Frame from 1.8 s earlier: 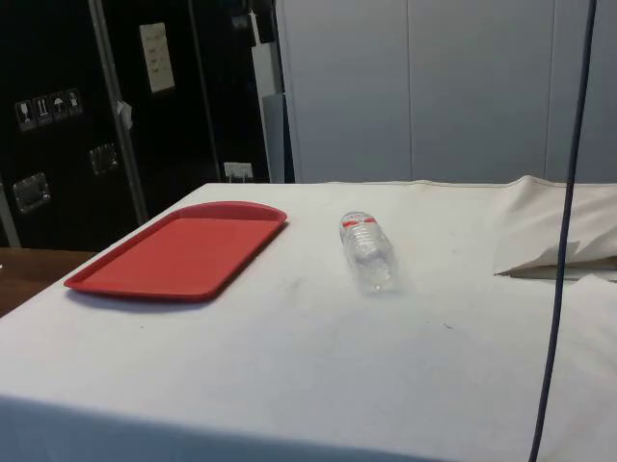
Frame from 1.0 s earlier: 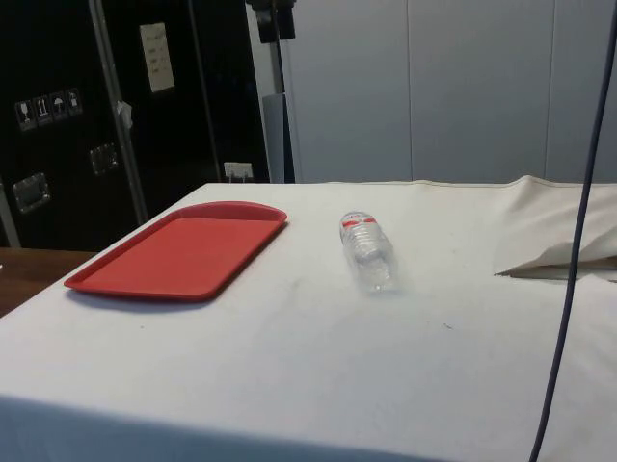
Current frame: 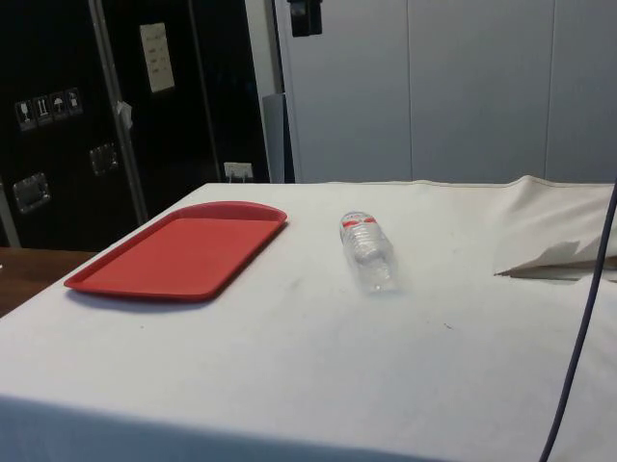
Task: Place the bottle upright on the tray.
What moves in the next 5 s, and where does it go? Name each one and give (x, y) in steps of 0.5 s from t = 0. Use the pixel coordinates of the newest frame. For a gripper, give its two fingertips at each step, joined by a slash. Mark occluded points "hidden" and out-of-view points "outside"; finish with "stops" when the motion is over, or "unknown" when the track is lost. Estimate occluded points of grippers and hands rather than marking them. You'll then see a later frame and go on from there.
black robot gripper: (300, 37)/(314, 34) (311, 39)/(323, 36) (322, 41)/(333, 39) (332, 42)/(341, 40) (331, 45)/(344, 43) (328, 46)/(346, 43) (324, 45)/(349, 42) (319, 43)/(351, 40) (316, 43)/(355, 39) (313, 44)/(358, 39) (310, 44)/(361, 39)

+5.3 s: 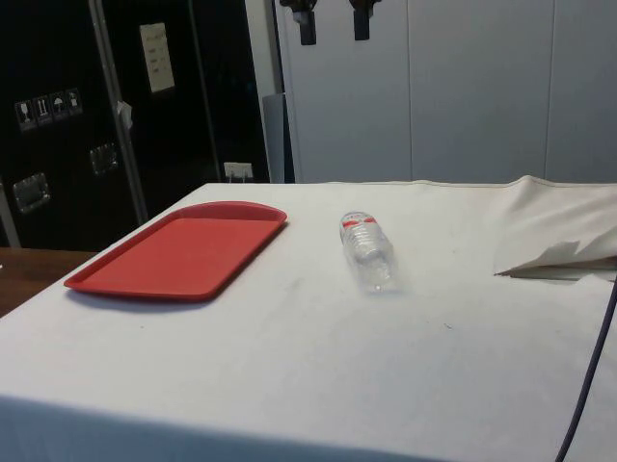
black robot gripper: (308, 44)/(362, 39) (307, 44)/(364, 39) (305, 45)/(367, 39) (303, 46)/(369, 39) (302, 47)/(371, 40) (302, 48)/(373, 41) (303, 49)/(373, 41) (304, 54)/(374, 46) (305, 68)/(374, 58) (305, 84)/(373, 75) (308, 105)/(376, 96)

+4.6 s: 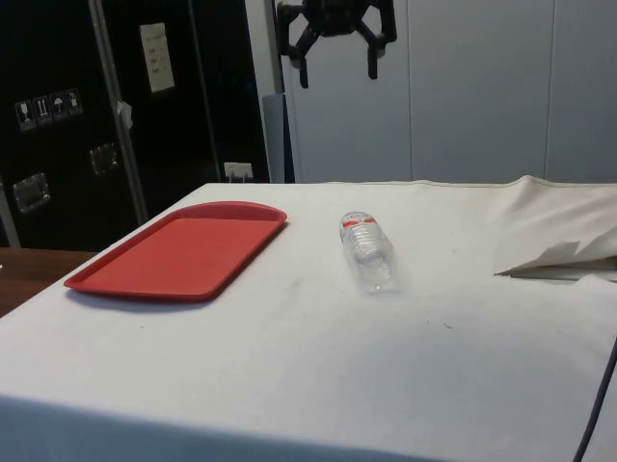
black robot gripper: (305, 88)/(373, 78) (309, 110)/(376, 100) (313, 132)/(379, 123) (317, 153)/(382, 144) (321, 170)/(385, 162) (326, 186)/(388, 179) (330, 190)/(390, 183) (334, 195)/(392, 187) stops

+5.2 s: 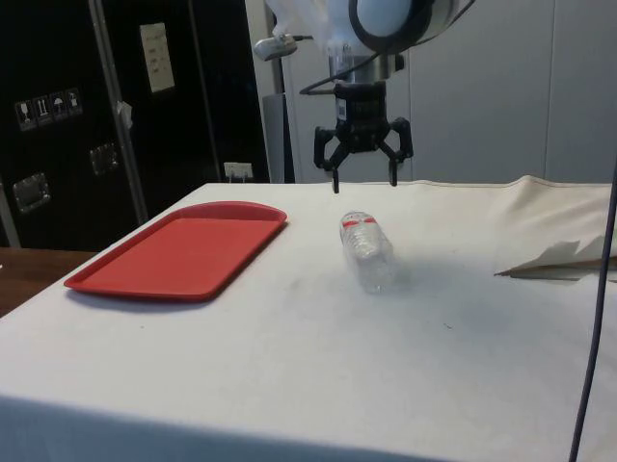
black robot gripper: (336, 193)/(394, 186) (337, 194)/(395, 188) (338, 198)/(397, 191) (335, 200)/(395, 193) (333, 202)/(392, 195) (330, 204)/(389, 197) (331, 205)/(391, 199) (331, 207)/(392, 201) (329, 208)/(389, 202) (331, 210)/(388, 204) (339, 212)/(391, 207)

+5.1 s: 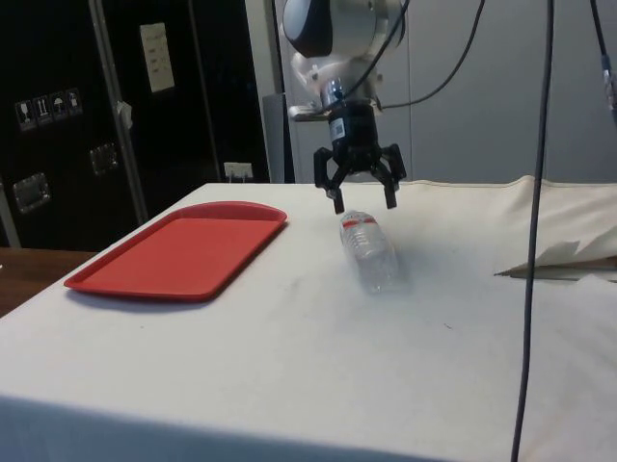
clear plastic bottle: (367, 248) (367, 248) (367, 248) (367, 248) (367, 248) (367, 248) (367, 248) (367, 248) (369, 248) (378, 246) (378, 241)
black robot gripper: (340, 213)/(391, 208) (343, 217)/(393, 211) (342, 217)/(393, 212) (338, 217)/(390, 211) (338, 220)/(389, 214) (337, 225)/(389, 218) (337, 232)/(389, 224) (337, 238)/(389, 230) (339, 241)/(389, 233) (353, 242)/(380, 221) (354, 237)/(378, 215)

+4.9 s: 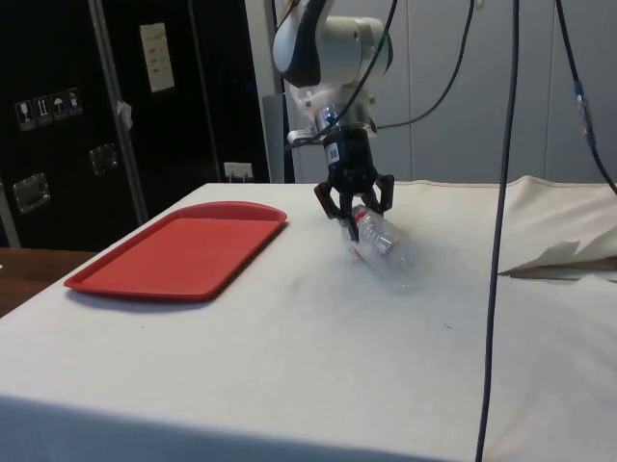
clear plastic bottle: (379, 244) (377, 230) (372, 208) (364, 188) (359, 177) (351, 176) (341, 161) (331, 145) (322, 129) (313, 115) (305, 118)
black robot gripper: (355, 240)/(379, 218) (352, 228)/(375, 205) (347, 208)/(370, 185) (340, 189)/(363, 166) (335, 178)/(358, 155) (327, 175)/(350, 151) (317, 159)/(341, 135) (307, 143)/(333, 119) (297, 126)/(322, 101) (287, 111)/(312, 87) (278, 111)/(304, 88)

